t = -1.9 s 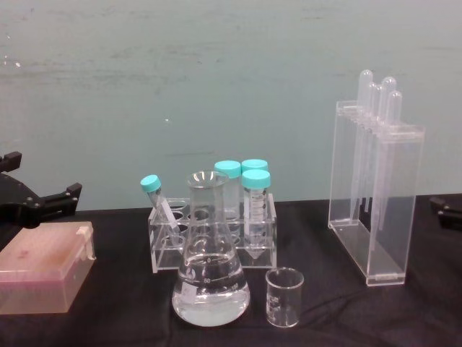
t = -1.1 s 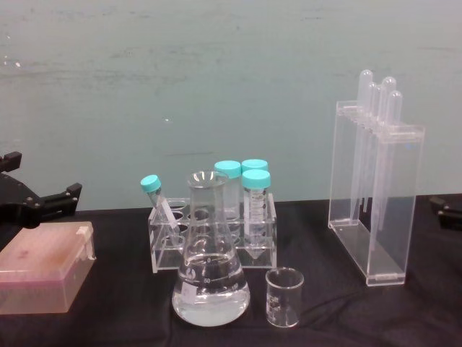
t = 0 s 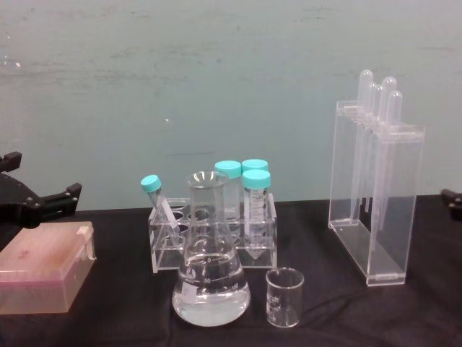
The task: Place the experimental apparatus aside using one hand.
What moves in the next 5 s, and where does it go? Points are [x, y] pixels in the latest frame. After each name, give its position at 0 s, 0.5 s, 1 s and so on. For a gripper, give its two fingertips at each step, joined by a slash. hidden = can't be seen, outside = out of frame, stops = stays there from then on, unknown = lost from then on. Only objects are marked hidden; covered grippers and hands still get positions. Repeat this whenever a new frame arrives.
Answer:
robot's right gripper: [447, 197]/outside outside [456, 151]/outside [415, 112]/outside [385, 90]/[457, 71] [364, 84]/[435, 69] [365, 99]/[436, 86] [364, 109]/[432, 97] [359, 117]/[426, 106] [357, 124]/[421, 113] [353, 125]/[417, 113]

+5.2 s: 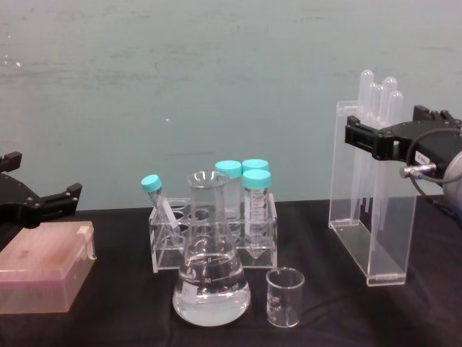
robot's right gripper: [353, 124]/[417, 113] [352, 130]/[415, 119] [349, 129]/[412, 119] [348, 128]/[411, 118] [349, 127]/[412, 118] [347, 127]/[409, 119] [346, 127]/[407, 119] [346, 127]/[408, 119] [351, 126]/[402, 119] [358, 125]/[395, 120] [357, 125]/[395, 120]

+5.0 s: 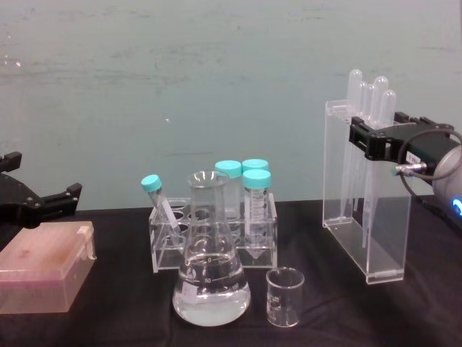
clear acrylic rack with plastic droppers: [367, 184] [370, 181] [374, 178] [380, 173] [392, 166] [410, 161] [432, 160] [455, 159] [461, 161] stops
robot's right gripper: [357, 125]/[395, 120] [358, 119]/[396, 114] [360, 113]/[398, 108] [366, 107]/[404, 102] [380, 100]/[418, 95] [399, 94]/[437, 89] [423, 90]/[461, 87] [450, 92]/outside outside outside outside

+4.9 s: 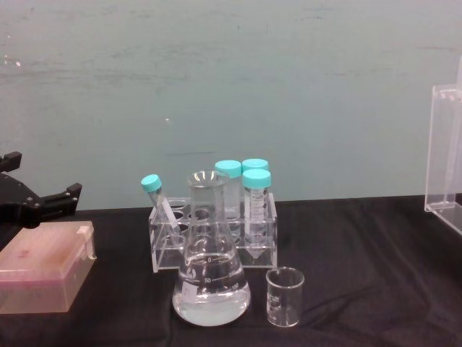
clear acrylic rack with plastic droppers: [461, 163] [461, 166] [461, 170] stops

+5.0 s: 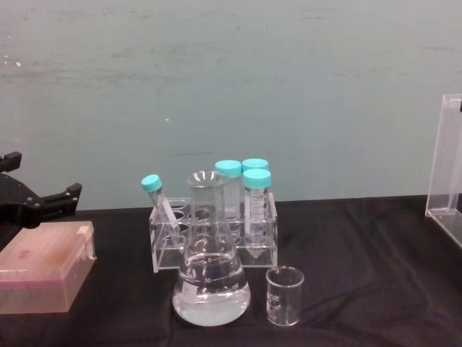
robot's right gripper: outside outside [427, 38]/outside [364, 58]/[418, 31] [333, 103]/[378, 71] [334, 155]/[370, 121] [330, 204]/[356, 163] [323, 231]/[342, 185] [307, 244]/[321, 196] [295, 254]/[307, 207] [288, 269]/[298, 222]

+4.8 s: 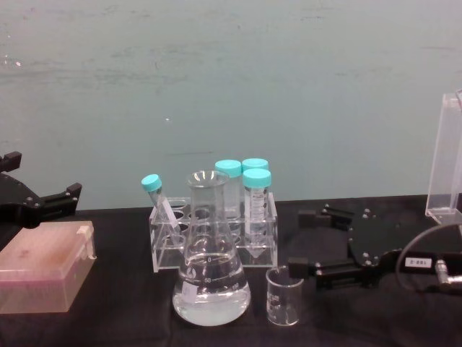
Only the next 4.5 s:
robot's right gripper: [290, 262]/[300, 216] [287, 276]/[295, 229] [282, 278]/[293, 232] [273, 287]/[285, 240] [269, 292]/[281, 246] [269, 302]/[281, 255] stops

